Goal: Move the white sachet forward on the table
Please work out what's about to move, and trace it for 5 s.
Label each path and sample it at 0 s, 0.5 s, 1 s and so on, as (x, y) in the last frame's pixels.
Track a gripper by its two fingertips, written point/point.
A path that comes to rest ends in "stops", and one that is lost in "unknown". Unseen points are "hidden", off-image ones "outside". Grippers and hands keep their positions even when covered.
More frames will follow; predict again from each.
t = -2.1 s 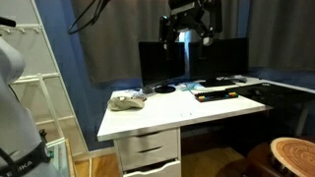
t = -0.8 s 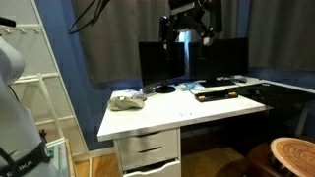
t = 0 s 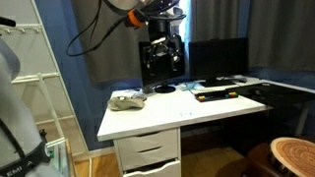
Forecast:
gripper: (176, 69)/(155, 74) (163, 80)/(147, 88) (162, 80)/(148, 88) (163, 80)/(148, 88) (169, 84)/(156, 92) (176, 95)/(165, 102) (180, 100)/(171, 106) (185, 104)/(176, 110) (185, 107)/(177, 112) (182, 111)/(178, 113) (182, 112)/(179, 113)

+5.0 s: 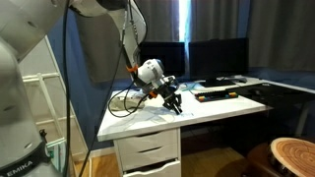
white sachet: (187, 115) (189, 115) (188, 115) (188, 115) (188, 115) (188, 115) (188, 115) (188, 115) (187, 114) (186, 113) (178, 106)
gripper: (182, 112)/(179, 113) (181, 113)/(180, 113) (180, 111)/(179, 111) (172, 99)/(172, 100) (174, 98)/(172, 99) (179, 101)/(172, 105) (183, 107)/(177, 110) (184, 110)/(179, 112) (183, 112)/(181, 113) (181, 111)/(181, 111) (175, 100)/(174, 100)

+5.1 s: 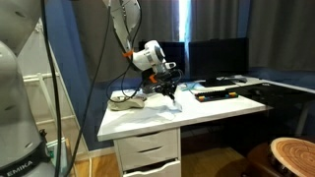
white sachet: (177, 105) (170, 96) (166, 90) (162, 90) (158, 91) (156, 94) (154, 97) stops
gripper: (174, 99)/(173, 99) (165, 91)/(164, 91) (161, 85)/(160, 85) (160, 85)/(160, 86) (154, 89)/(153, 89) (154, 89)/(154, 90) (151, 96)/(150, 96) (150, 98)/(150, 98) (153, 94)/(150, 99) (158, 86)/(150, 93) (157, 83)/(146, 88)

